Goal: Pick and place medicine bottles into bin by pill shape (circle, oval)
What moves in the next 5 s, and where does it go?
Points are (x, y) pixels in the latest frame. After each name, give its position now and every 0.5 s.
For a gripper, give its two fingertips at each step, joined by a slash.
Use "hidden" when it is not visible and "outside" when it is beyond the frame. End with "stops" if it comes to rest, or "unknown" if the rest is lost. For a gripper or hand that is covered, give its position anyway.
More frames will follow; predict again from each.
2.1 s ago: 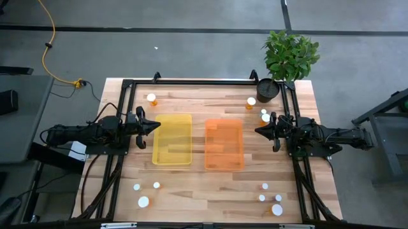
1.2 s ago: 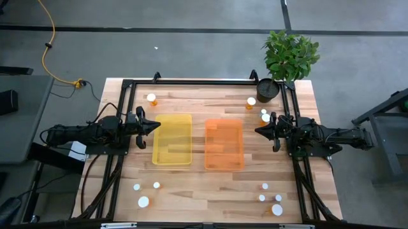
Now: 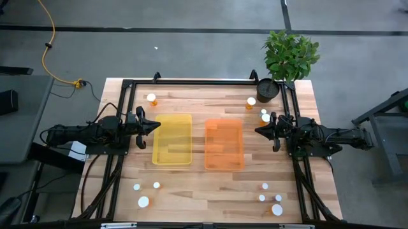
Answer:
robot's right gripper: (254, 130)/(254, 130) (256, 121)/(256, 121) (257, 107)/(259, 104) (261, 113)/(271, 107) (262, 118)/(273, 113) (261, 119)/(272, 113) (261, 120)/(270, 116) (265, 123)/(271, 120) (242, 125)/(246, 120) (232, 132)/(236, 126) (229, 131)/(232, 125)

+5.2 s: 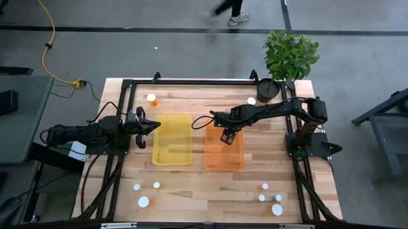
robot's left gripper: (161, 124)/(161, 124) (161, 124)/(161, 124) (161, 124)/(161, 124) (160, 123)/(160, 123) (160, 120)/(160, 121) (147, 97)/(154, 104) (146, 89)/(157, 95) (146, 94)/(157, 97) (147, 97)/(158, 100) (148, 98)/(157, 101) (151, 94)/(157, 96)
robot's right gripper: (228, 132)/(232, 125) (228, 132)/(232, 124) (232, 120)/(237, 110) (228, 123)/(232, 113) stops

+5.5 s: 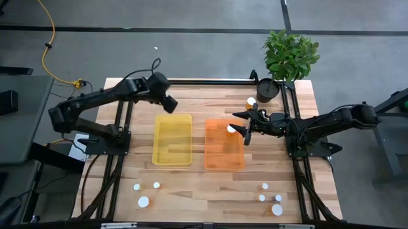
robot's left gripper: (168, 97)/(173, 102) (195, 118)/(198, 125) (213, 122)/(215, 130) (211, 123)/(213, 131) (211, 121)/(213, 131) (205, 113)/(208, 125) (187, 118)/(189, 130) (170, 113)/(173, 125) stops
robot's right gripper: (229, 124)/(232, 114) (229, 124)/(232, 114) (229, 123)/(232, 114) (229, 123)/(232, 114) (229, 123)/(232, 114) (229, 123)/(232, 114) (229, 123)/(232, 114) (229, 123)/(232, 114) (241, 104)/(250, 101) (242, 100)/(251, 98) (243, 100)/(252, 99)

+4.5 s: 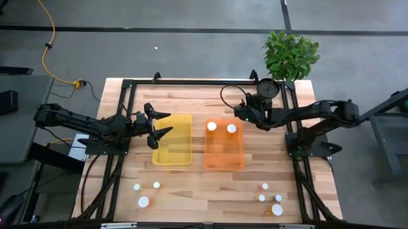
orange pill bottle with white cap: hidden hidden hidden hidden hidden hidden hidden (243, 101) (233, 120) (224, 134) (221, 135)
robot's right gripper: (242, 100)/(251, 98) (243, 100)/(252, 99) (242, 100)/(252, 99) (242, 100)/(255, 98) (245, 100)/(258, 99) (245, 101)/(258, 101) (247, 101)/(256, 100) (244, 100)/(251, 99) (224, 127)/(228, 121) (218, 137)/(221, 130) (218, 137)/(221, 130)

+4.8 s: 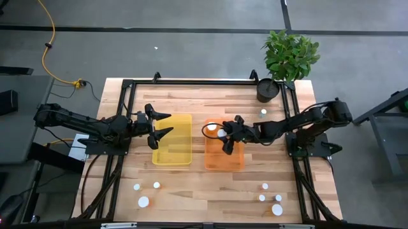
small green bottle with white cap: (263, 114) (263, 114) (263, 114) (263, 114) hidden hidden hidden hidden (233, 115) (217, 121) (192, 134)
robot's right gripper: (218, 136)/(221, 130) (217, 136)/(221, 129) (216, 137)/(222, 128) (216, 128)/(222, 117) (249, 112)/(260, 109) (257, 108)/(269, 108) (258, 110)/(267, 110) (260, 110)/(265, 110) (244, 107)/(247, 106) (217, 122)/(219, 119) (183, 140)/(184, 136)

